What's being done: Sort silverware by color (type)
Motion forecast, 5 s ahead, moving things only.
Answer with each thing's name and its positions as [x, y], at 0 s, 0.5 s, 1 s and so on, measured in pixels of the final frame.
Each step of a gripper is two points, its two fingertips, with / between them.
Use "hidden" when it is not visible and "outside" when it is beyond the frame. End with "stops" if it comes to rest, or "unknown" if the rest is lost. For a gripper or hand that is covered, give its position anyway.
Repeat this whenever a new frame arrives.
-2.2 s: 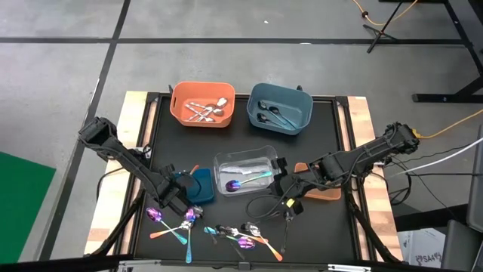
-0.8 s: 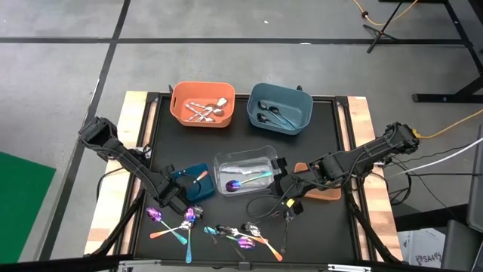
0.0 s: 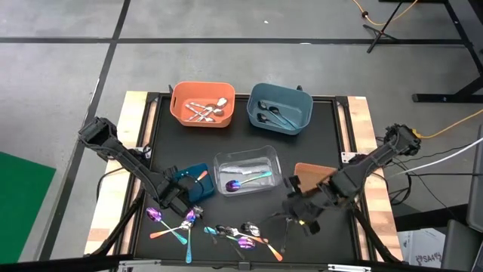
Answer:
left gripper: [192, 186]/[195, 199] [197, 190]/[195, 205] [200, 193]/[195, 209] stops
right gripper: [284, 204]/[290, 215] [302, 218]/[309, 230] [300, 225]/[307, 236] [292, 229]/[301, 239] [285, 232]/[295, 241] [279, 235]/[291, 243] [279, 236]/[291, 243] [279, 236]/[291, 243] [280, 237]/[289, 242] [283, 238]/[287, 241] [288, 237]/[291, 239]

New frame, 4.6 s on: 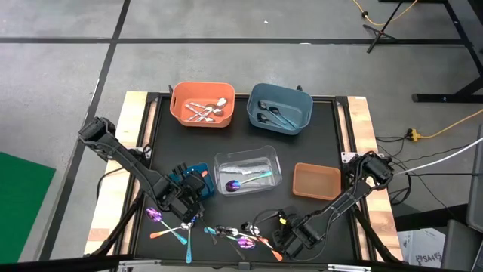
black spoon: [287, 228] [291, 227] hidden hidden hidden [316, 186] stops
right gripper: [284, 239]/[287, 240] [289, 237]/[292, 238] [302, 228]/[305, 230] [309, 209]/[312, 211] [312, 195]/[315, 197] [316, 188]/[318, 191] [318, 186]/[320, 188] [318, 184]/[321, 187] stops

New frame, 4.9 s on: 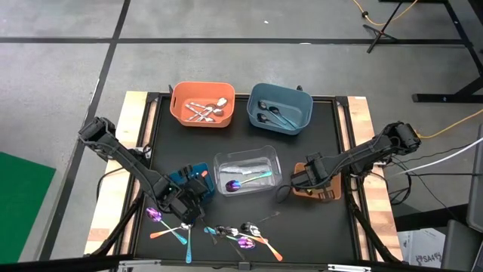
black spoon: [205, 224] [205, 224] [205, 224] [205, 224] [205, 224] [205, 224] [206, 224] [208, 223] [211, 219] [220, 215] [238, 204]
left gripper: [204, 199]/[196, 215] [209, 213]/[199, 226] [213, 224]/[201, 235] [213, 224]/[202, 234] [212, 224]/[203, 233] [212, 224]/[204, 232] [211, 225]/[206, 230] [211, 224]/[209, 226] [212, 219]/[210, 222] [221, 214]/[219, 217] [240, 202]/[239, 205]
right gripper: [317, 181]/[321, 190] [317, 179]/[321, 188] [315, 177]/[319, 187] [309, 173]/[312, 183] [305, 172]/[309, 183] [302, 172]/[305, 182] [302, 172]/[305, 182] [302, 172]/[305, 182] [302, 172]/[305, 182] [296, 171]/[299, 181] [282, 173]/[285, 181]

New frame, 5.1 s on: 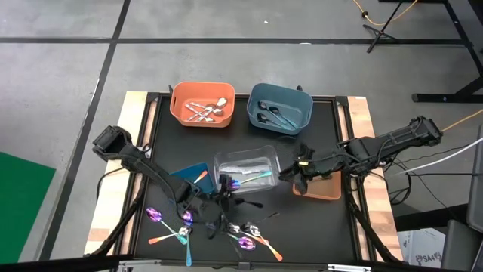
black spoon: [241, 201] [254, 181] [255, 179] [255, 179] [255, 179] [255, 179] [255, 179] [265, 177] [289, 174] [306, 173] [309, 176]
left gripper: [244, 199]/[243, 202] [252, 180]/[252, 182] stops
right gripper: [279, 173]/[281, 181] [271, 177]/[273, 185] [266, 176]/[269, 185] [263, 176]/[266, 184] [263, 178]/[265, 182] [263, 178]/[264, 182] [264, 178]/[265, 181] [274, 176]/[275, 179] [299, 170]/[300, 173] [315, 169]/[316, 172] [318, 173]/[318, 175]

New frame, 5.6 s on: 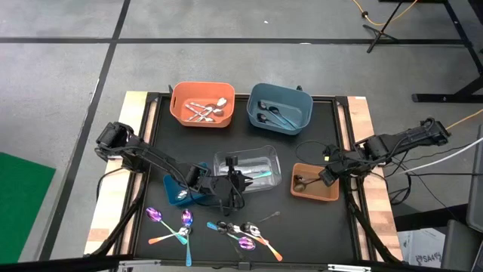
left gripper: [253, 177]/[252, 184] [253, 177]/[252, 184] [253, 177]/[252, 184] [253, 177]/[252, 184] [247, 183]/[246, 189] [220, 211]/[217, 217] [184, 233]/[178, 238] [174, 240]/[167, 244] [171, 237]/[168, 244] [169, 235]/[169, 244] [168, 234]/[169, 244]

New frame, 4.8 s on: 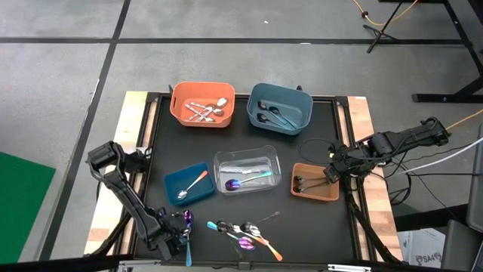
silver spoon with orange handle: [171, 236] [171, 236] [169, 237] [169, 238] [182, 231] [205, 218] [223, 205] [232, 192] [241, 178] stops
left gripper: [168, 233]/[169, 244] [168, 234]/[169, 243] [168, 237]/[169, 242] [167, 238]/[169, 241] [182, 230]/[183, 233] [206, 217]/[207, 220] [224, 203]/[225, 206] [232, 190]/[233, 193] [240, 178]/[241, 180] stops
right gripper: [325, 173]/[328, 181] [325, 173]/[328, 181] [325, 173]/[328, 181] [325, 173]/[328, 181] [314, 171]/[316, 179] [295, 168]/[297, 176] [279, 166]/[280, 174] [268, 166]/[267, 176] [257, 165]/[254, 178] [253, 166]/[251, 177] [252, 169]/[251, 172]

